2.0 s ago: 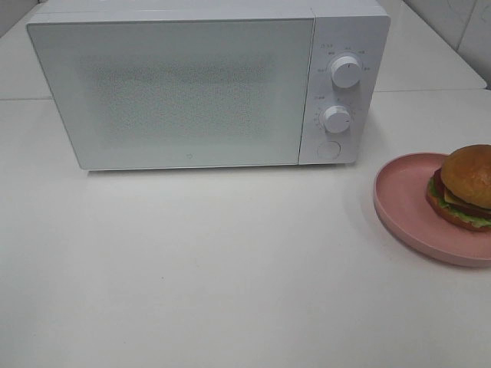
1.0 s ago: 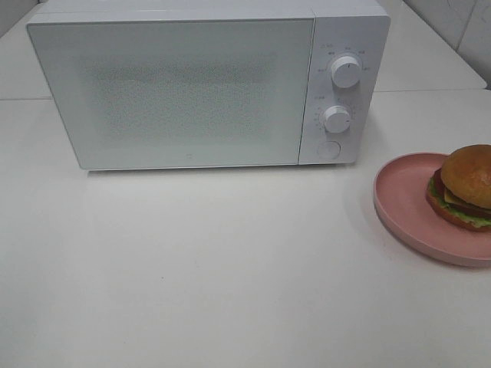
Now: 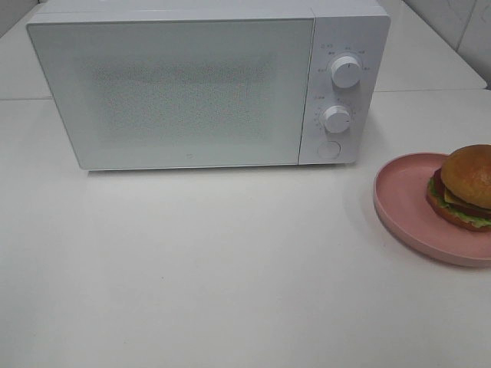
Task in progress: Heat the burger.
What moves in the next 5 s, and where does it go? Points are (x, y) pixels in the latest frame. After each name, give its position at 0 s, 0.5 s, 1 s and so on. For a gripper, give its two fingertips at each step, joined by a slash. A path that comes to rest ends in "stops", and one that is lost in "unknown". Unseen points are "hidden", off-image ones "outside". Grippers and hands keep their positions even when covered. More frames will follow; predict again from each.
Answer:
black robot gripper: outside outside outside outside outside outside outside (330, 127)/(332, 123) (322, 146)/(324, 143) (317, 159)/(319, 156) (312, 143)/(314, 146)

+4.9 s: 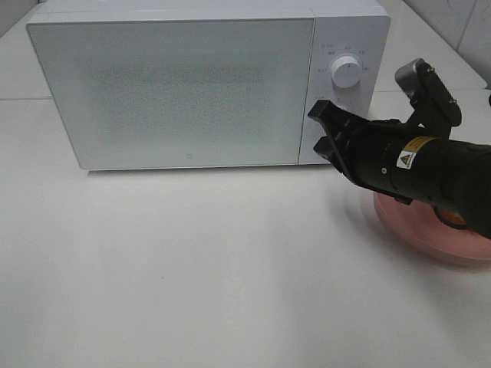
white microwave door: (180, 95) (180, 95) (180, 95) (180, 95) (180, 95) (180, 95) (180, 95) (180, 95) (180, 95) (179, 98) (169, 114)
black robot gripper: (314, 147)/(316, 150) (303, 127)/(304, 130) (304, 143)/(305, 146) (315, 143)/(316, 146) (324, 142)/(324, 146) (325, 141)/(326, 145) (322, 142)/(323, 146) stops

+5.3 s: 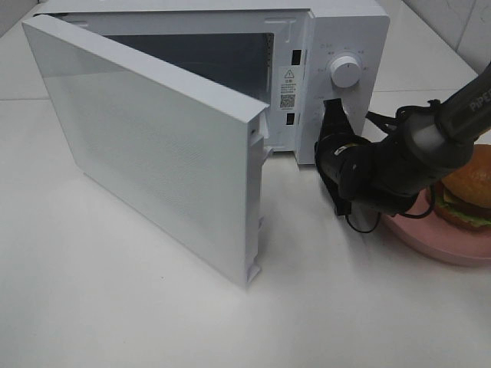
white microwave door: (152, 140) (116, 167) (92, 182) stops
black robot gripper: (320, 144)/(321, 148) (311, 144)/(312, 148) (295, 149)/(298, 152) (282, 158)/(285, 157) (291, 163)/(294, 160) (320, 154)/(323, 151) (359, 140)/(363, 138) (431, 121)/(435, 119) outside (443, 177)/(448, 165) (390, 215)/(406, 192)

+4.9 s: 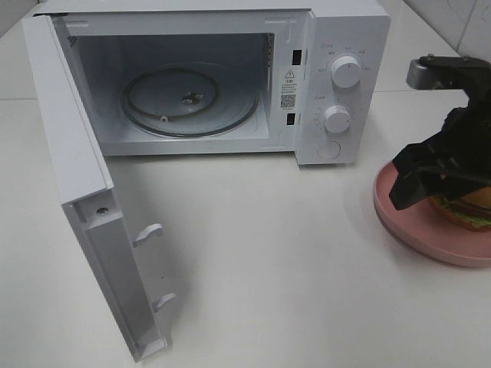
pink plate: (451, 209) (451, 210) (451, 210) (447, 212) (436, 212) (422, 224) (388, 225) (335, 215) (278, 205) (263, 195) (239, 181)
burger: (470, 188) (470, 188) (470, 189) (465, 189) (455, 188) (434, 194) (397, 191) (338, 178) (269, 165) (252, 153) (228, 141)
black robot gripper: (397, 209)/(410, 187) (380, 233)/(399, 207) (391, 242)/(407, 218) (390, 239)/(400, 227) (391, 242)/(398, 232) (390, 261)/(395, 252) (378, 267)/(383, 257) (353, 248)/(355, 237) (323, 223)/(321, 212) (308, 210)/(306, 199) (282, 194)/(279, 184)

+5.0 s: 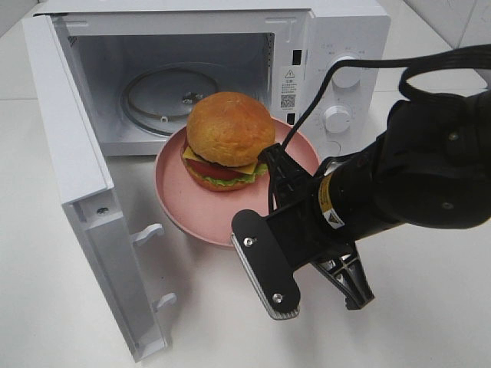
pink plate: (239, 181) (212, 170) (203, 156) (190, 143) (180, 132) (194, 116) (205, 111) stops
burger: (228, 141) (205, 132) (198, 117) (185, 108) (177, 102) (195, 88) (208, 82) stops
black robot gripper: (282, 194)/(279, 184) (255, 182)/(253, 172) (245, 166)/(243, 156) (228, 157)/(227, 148) (212, 152)/(211, 143) (209, 140)/(210, 131) (207, 138)/(212, 122) (199, 143)/(215, 118) (192, 145)/(224, 115) (198, 145)/(248, 129) (216, 162)/(266, 143)

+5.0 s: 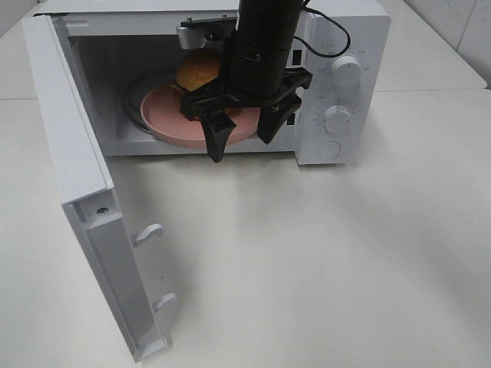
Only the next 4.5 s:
black robot gripper: (216, 162)/(266, 143) (274, 130)/(328, 108) (386, 117)/(452, 102) outside outside outside outside outside outside outside

